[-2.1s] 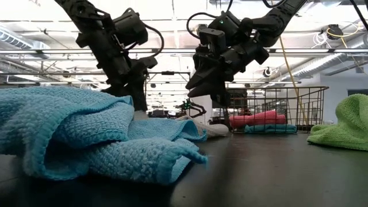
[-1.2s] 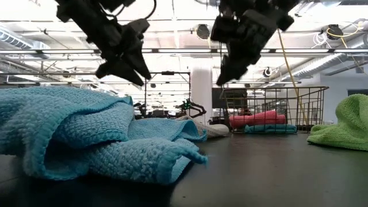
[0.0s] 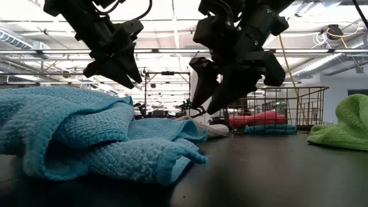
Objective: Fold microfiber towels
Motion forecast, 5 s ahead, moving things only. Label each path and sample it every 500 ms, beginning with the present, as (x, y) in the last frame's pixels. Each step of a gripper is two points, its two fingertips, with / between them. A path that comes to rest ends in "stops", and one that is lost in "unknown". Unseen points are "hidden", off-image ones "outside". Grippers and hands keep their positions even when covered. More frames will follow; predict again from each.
white towel: (175, 126) (175, 126) (175, 126) (182, 97) (182, 62) (194, 75) (228, 63) (250, 69) (253, 81) (262, 100) (272, 112)
robot's left gripper: (134, 87)/(141, 82) (129, 90)/(137, 85) (127, 92)/(135, 87) (128, 91)/(135, 86) (124, 94)/(132, 89) (122, 95)/(130, 91) (131, 90)/(138, 85) (131, 92)/(139, 87) stops
robot's right gripper: (208, 112)/(194, 108) (201, 142)/(188, 134) (188, 141)/(184, 137) (182, 50)/(182, 51) (191, 25)/(191, 25) (192, 43)/(192, 43) (220, 28)/(220, 28) (253, 39)/(253, 39) (247, 49)/(247, 49) (261, 77)/(261, 77) (278, 101)/(278, 102)

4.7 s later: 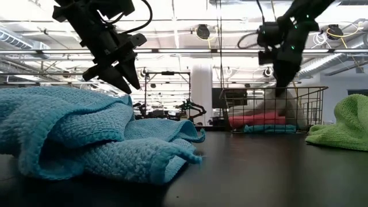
light blue towel: (90, 136) (90, 136) (90, 136) (90, 136) (90, 136) (90, 136) (90, 136) (90, 136) (90, 136) (90, 136) (115, 130)
robot's left gripper: (131, 92)/(139, 88) (131, 92)/(139, 88) (131, 92)/(139, 88) (131, 92)/(139, 88) (131, 92)/(139, 88) (128, 93)/(130, 91) (116, 82)/(117, 74) (126, 106)/(124, 95) (126, 121)/(123, 112) (127, 121)/(126, 117) (144, 102)/(144, 102)
robot's right gripper: (275, 95)/(275, 95) (271, 99)/(271, 100) (265, 85)/(265, 87) (269, 83)/(269, 84) (263, 72)/(263, 72) (250, 66)/(250, 66) (243, 67)/(243, 67) (241, 65)/(241, 65) stops

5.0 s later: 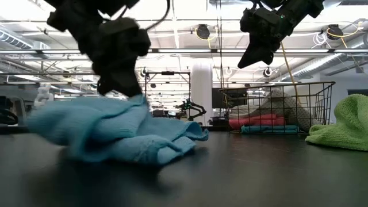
light blue towel: (115, 130) (120, 90) (142, 78) (166, 94) (159, 94) (163, 90) (166, 85) (160, 86) (154, 89) (171, 88) (149, 75)
robot's left gripper: (144, 102)/(144, 102) (141, 10)/(141, 10) (153, 16)/(153, 16) (162, 32)/(162, 32) (161, 32)/(161, 32) (167, 24)/(167, 24) (171, 19)/(171, 19) (149, 5)/(149, 5) (160, 17)/(160, 17) (172, 17)/(172, 17) (149, 9)/(149, 9)
robot's right gripper: (239, 66)/(239, 66) (222, 42)/(222, 42) (218, 32)/(218, 32) (194, 60)/(195, 63) (173, 56)/(176, 59) (161, 62)/(163, 67) (161, 63)/(163, 68) (171, 37)/(170, 46) (186, 45)/(187, 49) (186, 56)/(187, 59) (186, 56)/(187, 60)

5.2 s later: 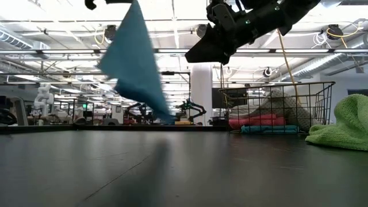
light blue towel: (134, 66) (148, 95) (171, 78) (169, 79) (167, 80) (167, 82) (167, 85) (170, 90) (175, 97) (177, 103) (179, 110)
robot's left gripper: (135, 0)/(135, 0) (161, 30)/(161, 30) (160, 5)/(160, 5) (166, 4)/(166, 4) outside (165, 9)/(165, 9) (162, 17)/(162, 17) (169, 15)/(169, 15) (166, 26)/(166, 26) (176, 41)/(176, 41) (170, 67)/(170, 67)
robot's right gripper: (186, 56)/(187, 60) (185, 54)/(186, 58) (185, 55)/(187, 59) (186, 64)/(187, 67) (185, 63)/(187, 66) (178, 43)/(180, 46) (176, 39)/(178, 44) (179, 47)/(182, 51) (176, 37)/(178, 41) (180, 53)/(182, 58) (184, 78)/(185, 82)

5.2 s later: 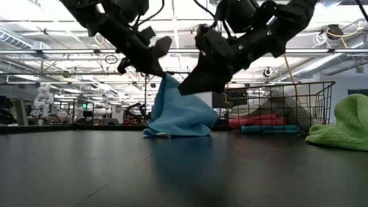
light blue towel: (179, 113) (177, 119) (172, 122) (161, 124) (150, 125) (154, 122) (155, 122) (155, 122) (163, 113) (190, 63) (168, 69)
robot's left gripper: (165, 75)/(165, 75) (162, 96)/(162, 96) (154, 123)/(154, 123) (149, 124)/(149, 124) (164, 117)/(164, 117) (177, 106)/(177, 106) (177, 106)/(177, 106) (176, 105)/(176, 105) (176, 100)/(176, 100) outside outside
robot's right gripper: (179, 89)/(181, 93) (178, 123)/(179, 124) (185, 137)/(186, 135) (185, 137)/(186, 135) (192, 112)/(189, 111) (185, 129)/(183, 125) (192, 136)/(189, 132) (191, 134)/(191, 134) (191, 85)/(191, 85) (211, 16)/(211, 16) (215, 13)/(215, 13)

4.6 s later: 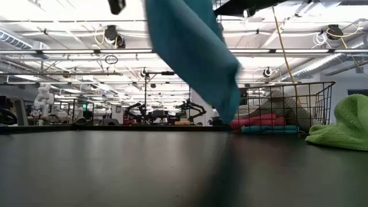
light blue towel: (196, 51) (160, 74) (161, 79) (162, 84) (160, 89) (157, 92) (162, 108) (176, 122) (189, 134) (199, 134) (210, 134)
robot's left gripper: outside (132, 6)/(132, 6) (130, 35)/(130, 35) (131, 38)/(131, 37) (116, 43)/(116, 43) (99, 38)/(99, 37) (79, 66)/(81, 60) (132, 72)/(137, 62) (125, 88)/(130, 81) (135, 96)/(140, 91) (135, 96)/(141, 92)
robot's right gripper: (214, 12)/(214, 12) (213, 17)/(213, 17) (207, 34)/(207, 34) (209, 30)/(209, 30) (207, 42)/(207, 42) (228, 45)/(228, 45) (269, 76)/(269, 76) (297, 88)/(297, 89) (280, 94)/(271, 97) (230, 112)/(228, 113) (274, 160)/(273, 160)

